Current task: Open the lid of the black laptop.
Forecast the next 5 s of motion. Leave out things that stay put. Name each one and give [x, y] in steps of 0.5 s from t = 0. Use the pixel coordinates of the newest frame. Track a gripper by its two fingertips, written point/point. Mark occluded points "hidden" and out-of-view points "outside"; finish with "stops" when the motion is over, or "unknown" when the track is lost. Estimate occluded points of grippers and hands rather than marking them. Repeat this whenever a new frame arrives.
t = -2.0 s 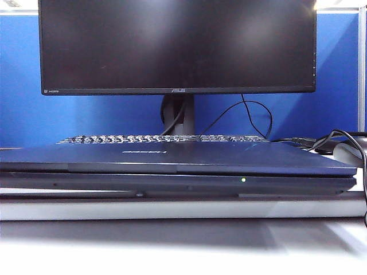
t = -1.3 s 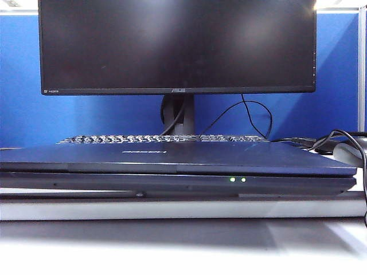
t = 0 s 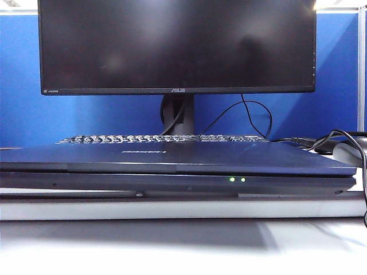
robot's left gripper: outside outside outside outside outside outside outside outside outside [4, 182]/[4, 182] outside
robot's right gripper: outside outside outside [222, 113]/[222, 113] [230, 153]/[230, 153] [241, 165]/[241, 165] [225, 181]/[225, 181] [227, 180]/[227, 180] [229, 182]/[229, 182] stops

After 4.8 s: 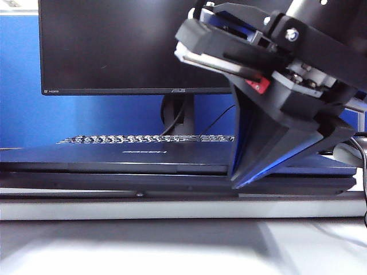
black laptop: [175, 167] [175, 167] [175, 167] [175, 167] [174, 167] [173, 166] [171, 166] [168, 164] [168, 152] [168, 141] [168, 130]
robot's left gripper: outside [3, 181]/[3, 181] outside outside outside outside [0, 164]/[0, 164] [5, 150]/[5, 150] [12, 131]/[12, 131] [17, 122]/[17, 122] [24, 95]/[24, 95]
robot's right gripper: [229, 182]/[229, 182] [229, 182]/[229, 182] [229, 182]/[229, 182] [229, 182]/[229, 182] [231, 179]/[231, 179] [234, 176]/[234, 176] [233, 175]/[233, 175] [229, 171]/[229, 171] [221, 153]/[221, 153] [217, 134]/[217, 134] [212, 106]/[212, 106]

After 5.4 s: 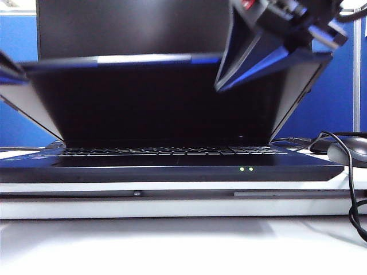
black laptop: [169, 120] [169, 109] [169, 104] [169, 100] [170, 97] [171, 96] [171, 101] stops
robot's left gripper: [28, 77]/[28, 77] [28, 41]/[28, 41] [27, 1]/[27, 1] outside outside outside outside outside outside [79, 59]/[79, 59] [74, 63]/[74, 63]
robot's right gripper: [218, 81]/[218, 81] [232, 51]/[232, 51] [230, 36]/[230, 36] [231, 26]/[231, 26] [231, 13]/[231, 13] outside outside outside outside [242, 56]/[242, 56] [239, 53]/[239, 53]

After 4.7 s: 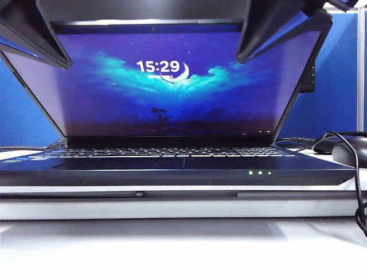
black laptop: [171, 105] [171, 101] [171, 98] [171, 96] [172, 96] [172, 96] [172, 97] stops
robot's left gripper: [75, 67]/[75, 67] [72, 57]/[72, 57] [73, 36]/[73, 36] [79, 24]/[79, 24] [77, 2]/[77, 2] outside outside outside outside [120, 12]/[120, 12] [103, 13]/[103, 13]
robot's right gripper: [237, 57]/[237, 57] [241, 50]/[241, 50] [235, 47]/[235, 47] [236, 34]/[236, 34] [238, 20]/[238, 20] [240, 9]/[240, 9] [243, 9]/[243, 9] [235, 10]/[235, 10] [235, 6]/[235, 6] stops

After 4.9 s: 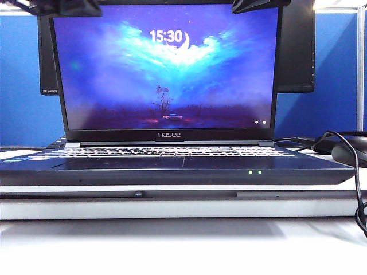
black laptop: [172, 100] [172, 101] [173, 103] [173, 105] stops
robot's left gripper: [106, 12]/[106, 12] [90, 11]/[90, 11] [92, 14]/[92, 14] [100, 18]/[100, 18] [103, 22]/[103, 22] [105, 16]/[105, 16] outside outside outside stops
robot's right gripper: [235, 6]/[235, 6] [235, 2]/[235, 2] [233, 3]/[233, 3] [232, 17]/[232, 17] [226, 20]/[226, 20] [228, 17]/[228, 17] outside outside outside outside outside

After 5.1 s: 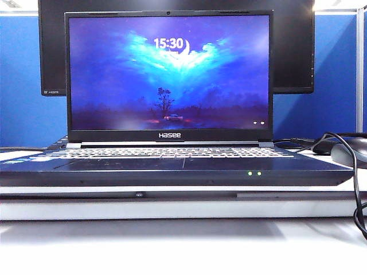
robot's right gripper: outside outside [268, 1]/[268, 1] [291, 69]/[291, 69] stops

